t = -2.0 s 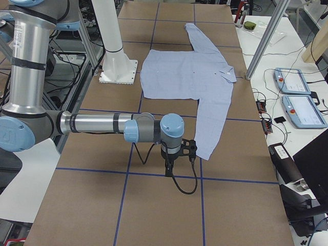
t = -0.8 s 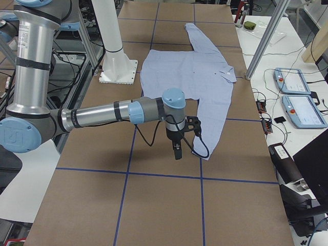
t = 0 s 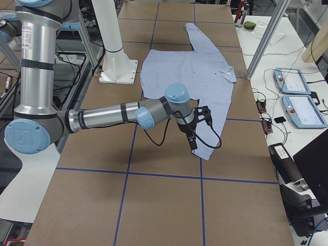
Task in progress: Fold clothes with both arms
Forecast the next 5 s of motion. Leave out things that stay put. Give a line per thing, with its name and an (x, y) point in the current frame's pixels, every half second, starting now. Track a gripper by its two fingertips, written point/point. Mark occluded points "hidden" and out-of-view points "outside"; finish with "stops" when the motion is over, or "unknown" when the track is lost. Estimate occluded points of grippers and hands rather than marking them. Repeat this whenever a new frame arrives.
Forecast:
light blue shirt: (192, 81) (192, 81) (192, 81) (192, 81) (192, 81) (192, 81) (192, 81) (192, 81) (191, 79) (191, 78) (189, 75)
robot's right gripper: (191, 134)/(195, 149) (194, 138)/(195, 153) (195, 138)/(195, 152) (197, 143)/(197, 155) (196, 146)/(196, 156) (196, 148)/(196, 156) (196, 148)/(196, 155) (196, 151)/(196, 151) (199, 137)/(199, 137) (209, 97)/(209, 97) (213, 64)/(213, 64)

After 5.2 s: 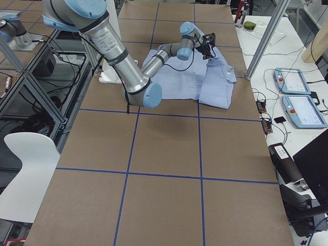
robot's left gripper: outside outside outside outside outside outside/(190, 4) (194, 10)/(191, 14) (192, 16)/(190, 20) (189, 23)/(187, 25) (187, 25)/(187, 27) (187, 26)/(186, 27)
robot's right gripper: (212, 57)/(212, 57) (205, 48)/(205, 48) (198, 50)/(198, 51) (197, 47)/(197, 51) (210, 51)/(209, 58) (217, 66)/(219, 76) (214, 92)/(219, 104) (209, 99)/(214, 113) stops

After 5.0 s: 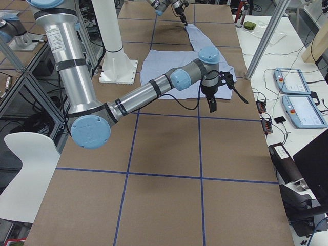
robot's left gripper: (187, 26)/(186, 27) (186, 25)/(186, 27) (186, 25)/(186, 27) (186, 26)/(186, 26) (185, 26)/(185, 26) (190, 27)/(190, 27) (197, 36)/(197, 36) (197, 50)/(197, 50) (193, 59)/(193, 59) (188, 67)/(188, 68) (184, 75)/(183, 77)

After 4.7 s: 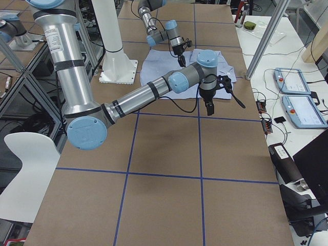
robot's left gripper: (185, 72)/(185, 72) (184, 74)/(183, 77) (180, 57)/(177, 61) (175, 45)/(171, 49) (170, 35)/(167, 39) (162, 37)/(160, 40) (157, 44)/(156, 48) (155, 50)/(154, 52) (154, 50)/(153, 53) stops
robot's right gripper: (206, 101)/(209, 115) (206, 100)/(209, 113) (197, 85)/(197, 97) (179, 73)/(177, 84) (166, 72)/(163, 83) stops

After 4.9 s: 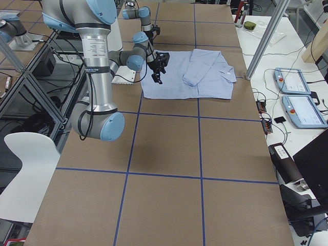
robot's left gripper: (153, 52)/(152, 53) (152, 52)/(152, 52) (152, 52)/(152, 52) (152, 51)/(152, 51) (153, 51)/(153, 51) (153, 51)/(153, 51) (153, 50)/(153, 50) (154, 50)/(154, 50) (154, 50)/(154, 50) (154, 50)/(154, 50) (150, 43)/(150, 43)
robot's right gripper: (165, 74)/(161, 84) (163, 76)/(160, 86) (158, 82)/(155, 93) (154, 88)/(151, 97) (152, 88)/(150, 96) (152, 91)/(149, 98) (150, 93)/(148, 99) (149, 94)/(147, 100) (148, 96)/(147, 98) (147, 94)/(147, 95) (151, 79)/(151, 79)

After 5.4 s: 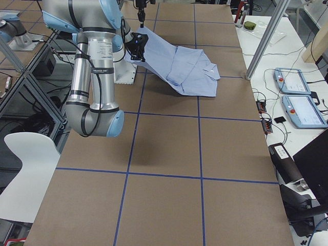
light blue shirt: (179, 66) (180, 68) (181, 71) (182, 73) (182, 73) (182, 73) stops
robot's left gripper: (143, 29)/(143, 29) (147, 21)/(147, 21) (163, 27)/(163, 27) (179, 38)/(179, 38) (183, 43)/(183, 43) (185, 48)/(185, 48) (188, 47)/(188, 47) (191, 44)/(191, 44) (193, 42)/(192, 44) (190, 38)/(187, 42) (177, 42)/(174, 46)
robot's right gripper: (145, 62)/(144, 62) (148, 56)/(148, 56) (166, 59)/(165, 59) (185, 73)/(185, 73) (195, 79)/(195, 79) (200, 86)/(200, 87) (202, 87)/(202, 87) (204, 84)/(204, 85) (204, 84)/(203, 88) (203, 80)/(202, 89) (203, 80)/(202, 90)

